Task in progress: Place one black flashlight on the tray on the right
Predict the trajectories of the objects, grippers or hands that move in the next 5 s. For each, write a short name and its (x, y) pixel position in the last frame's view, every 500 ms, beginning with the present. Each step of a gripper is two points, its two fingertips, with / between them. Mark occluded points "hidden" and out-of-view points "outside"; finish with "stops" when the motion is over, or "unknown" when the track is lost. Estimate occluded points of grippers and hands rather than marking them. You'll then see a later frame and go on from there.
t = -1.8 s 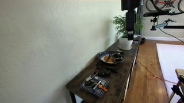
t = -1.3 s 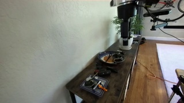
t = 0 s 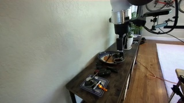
gripper: (125, 49)/(122, 55) (122, 54)/(118, 60) (121, 56)/(117, 62) (121, 57)/(116, 63) (123, 62)/(118, 68) (122, 67)/(118, 73) (121, 67)/(117, 74) (119, 66)/(115, 72) (117, 65)/(113, 71) (115, 67)/(112, 72) (115, 69)/(112, 73)

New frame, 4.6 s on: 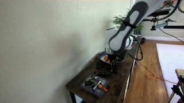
black flashlight: (112, 69) (112, 69) (112, 69) (112, 69) (113, 65) (112, 59) (112, 56) (110, 57) (108, 59) (107, 60) (107, 61)
gripper: (115, 67)/(112, 73) (115, 69)/(112, 73) (114, 70)/(113, 72) (114, 70)/(113, 72) (114, 66)/(113, 68) (114, 59)/(113, 61) (114, 57)/(113, 58) (112, 57)/(110, 59) (109, 59)/(108, 61) (109, 60)/(106, 62) (110, 57)/(106, 61)

